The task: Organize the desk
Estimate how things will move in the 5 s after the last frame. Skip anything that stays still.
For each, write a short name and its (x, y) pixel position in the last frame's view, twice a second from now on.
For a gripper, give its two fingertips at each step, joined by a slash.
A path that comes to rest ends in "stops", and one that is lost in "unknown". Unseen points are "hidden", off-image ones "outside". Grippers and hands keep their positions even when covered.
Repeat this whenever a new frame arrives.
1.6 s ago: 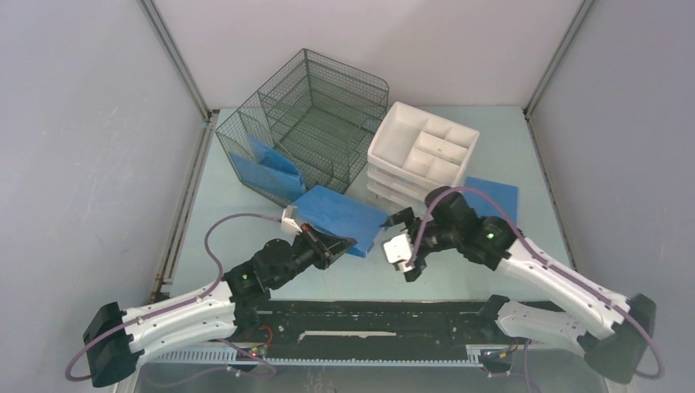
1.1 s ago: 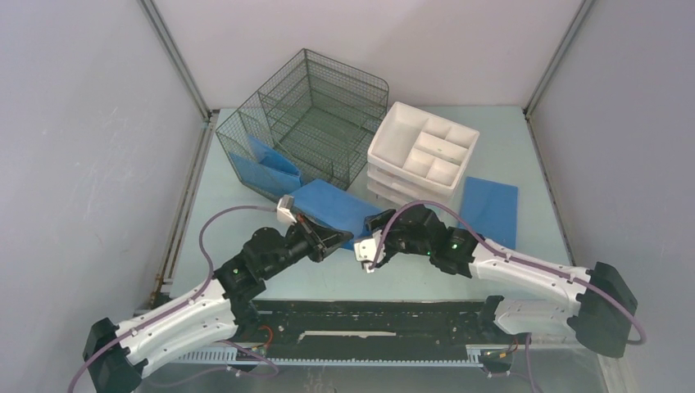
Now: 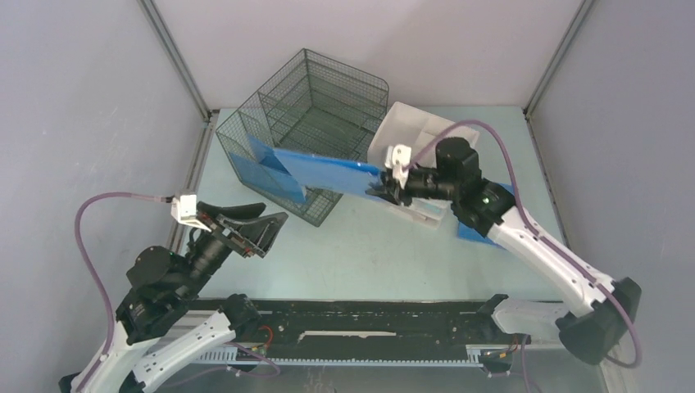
blue folder: (329, 176) (313, 140) (296, 116) (290, 123) (285, 130) (286, 137) (290, 144) (293, 149) (293, 148) (292, 146) (294, 142)
robot's left gripper: (266, 202)/(287, 211) (243, 206)/(267, 213) (237, 211)/(260, 216) (240, 212)/(263, 217) (244, 213)/(268, 217) (245, 213)/(268, 217) (245, 213)/(268, 217) (246, 213)/(268, 217) (248, 215)/(271, 218) (250, 215)/(273, 219) (245, 195)/(272, 189)
robot's right gripper: (367, 189)/(368, 182) (330, 149)/(333, 144) (315, 135)/(319, 131) (306, 146)/(309, 141) (304, 148)/(307, 144) (301, 157)/(311, 145) (299, 161)/(313, 144) (293, 139)/(307, 125) (300, 140)/(301, 139) (300, 137)/(302, 135) (304, 133)/(306, 131)

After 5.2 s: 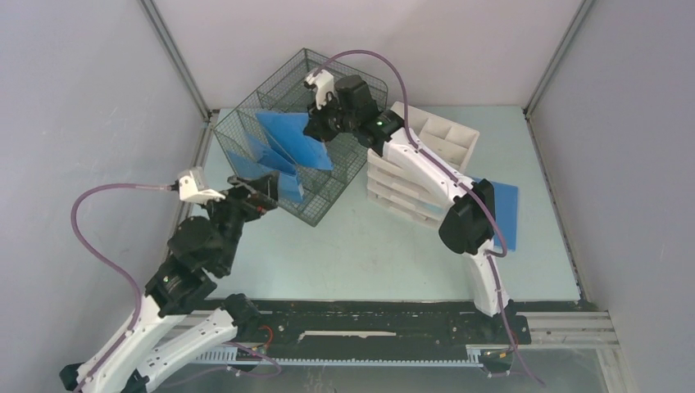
blue folder: (294, 140) (298, 146) (300, 147) (303, 149) (291, 147) (285, 145) (289, 149) stops
robot's left gripper: (250, 181)/(277, 170) (254, 153)/(259, 126) (276, 143)/(279, 112) (284, 142)/(288, 123) (290, 135)/(290, 135) (281, 139)/(281, 139) (273, 133)/(273, 133) (275, 136)/(275, 136) (280, 137)/(280, 137) (285, 149)/(292, 140) (288, 141)/(304, 126)
robot's right gripper: (306, 130)/(308, 128) (305, 138)/(307, 136) (299, 138)/(301, 135) (300, 141)/(302, 138) (302, 147)/(304, 144) (310, 166)/(322, 132) (347, 191)/(356, 154) (376, 225)/(381, 185) (390, 237)/(393, 198) (393, 239)/(396, 201) (406, 242)/(409, 204)

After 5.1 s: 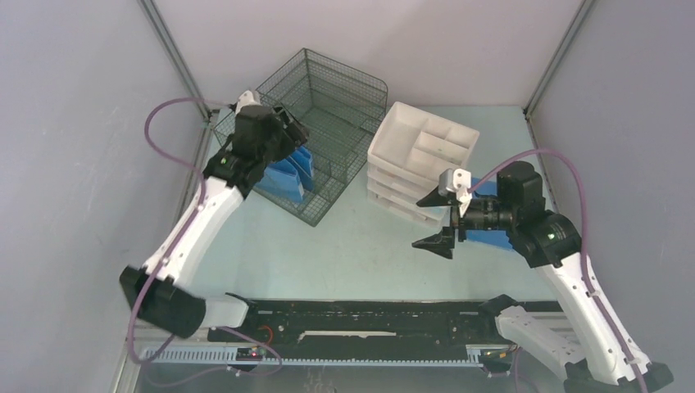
blue folder: (488, 213) (488, 213) (488, 213) (487, 213) (484, 211) (480, 206) (479, 199) (480, 189) (492, 181) (504, 172) (515, 161)
robot's left gripper: (289, 145)/(309, 130) (297, 173)/(318, 177) (327, 201)/(342, 208) (349, 217)/(368, 228) (359, 221)/(378, 233) (359, 218)/(378, 231) (358, 218)/(377, 231) (356, 218)/(375, 232) (354, 221)/(373, 234) (353, 219)/(372, 233) (368, 222)/(383, 236)
robot's right gripper: (413, 241)/(417, 204) (458, 222)/(475, 198) (508, 225)/(530, 222) (509, 233)/(530, 237) (494, 233)/(508, 236) (494, 226)/(504, 228) (493, 215)/(502, 219) (497, 196)/(502, 200) (502, 192)/(502, 192) (523, 189)/(523, 189) (530, 179)/(530, 179)

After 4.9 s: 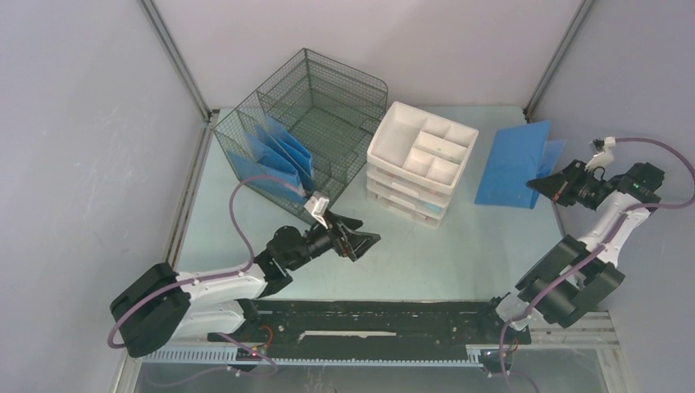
blue folder: (515, 165) (519, 134) (485, 119) (432, 140) (392, 163) (361, 167) (325, 141) (303, 94) (308, 70) (320, 76) (321, 87)
robot's left gripper: (363, 222)/(379, 235) (379, 215)/(393, 231) (384, 214)/(395, 225) (385, 195)/(387, 200) (386, 193)/(386, 199) (364, 207)/(364, 207) (328, 166)/(328, 166) (311, 115)/(311, 115) (321, 86)/(321, 86) (332, 86)/(332, 86) (329, 96)/(329, 96)
robot's right gripper: (530, 182)/(530, 182) (535, 159)/(535, 159) (509, 145)/(509, 145) (459, 157)/(459, 157) (432, 178)/(432, 178) (423, 198)/(426, 181) (441, 211)/(451, 189) (440, 213)/(451, 189) stops

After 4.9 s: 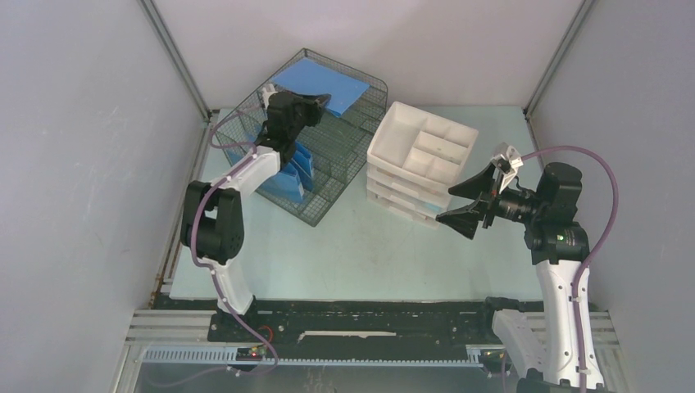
blue folder: (320, 87) (324, 86) (324, 95) (323, 103) (321, 104) (320, 103) (320, 103) (323, 102) stops
robot's left gripper: (329, 96)/(329, 96) (329, 96)/(330, 79) (323, 107)/(327, 82) (317, 116)/(324, 86) (312, 121)/(322, 92) (301, 131)/(313, 103) (292, 137)/(312, 125) (309, 120)/(310, 120) (326, 113)/(326, 113) (327, 107)/(332, 103) (283, 131)/(302, 130)

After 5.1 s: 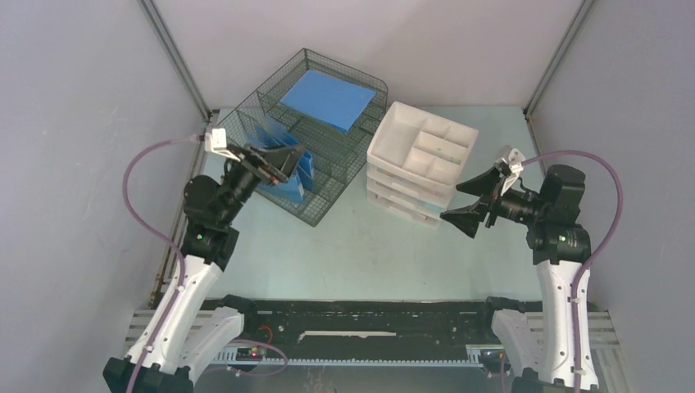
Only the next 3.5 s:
robot's left gripper: (287, 145)/(304, 144) (279, 183)/(303, 185) (247, 195)/(278, 200) (245, 198)/(276, 205) stops
robot's right gripper: (442, 211)/(457, 186) (462, 202)/(488, 182) (465, 205)/(494, 185) (463, 208)/(492, 189) stops

